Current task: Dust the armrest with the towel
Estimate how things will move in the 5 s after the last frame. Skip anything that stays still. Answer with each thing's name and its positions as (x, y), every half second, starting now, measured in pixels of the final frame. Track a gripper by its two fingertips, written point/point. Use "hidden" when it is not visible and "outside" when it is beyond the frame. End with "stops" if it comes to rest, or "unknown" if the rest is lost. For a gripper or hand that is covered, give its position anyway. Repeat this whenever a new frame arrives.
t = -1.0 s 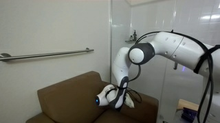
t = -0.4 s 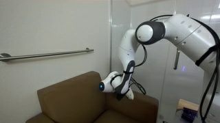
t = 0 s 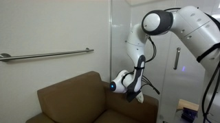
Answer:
white towel: (139, 96) (144, 100) (146, 100) (147, 100) (146, 100) (143, 101) (141, 101) (141, 98) (141, 95) (139, 96) (137, 95)
gripper: (136, 88)/(136, 88) (142, 92)/(142, 92) (145, 89)/(143, 90) (146, 87)/(141, 92) (145, 90)/(139, 96) (143, 89)/(137, 95) (140, 91)/(133, 97) (140, 88)/(135, 93) (140, 85)/(136, 89) (137, 88)/(131, 94) (126, 89)/(120, 94)

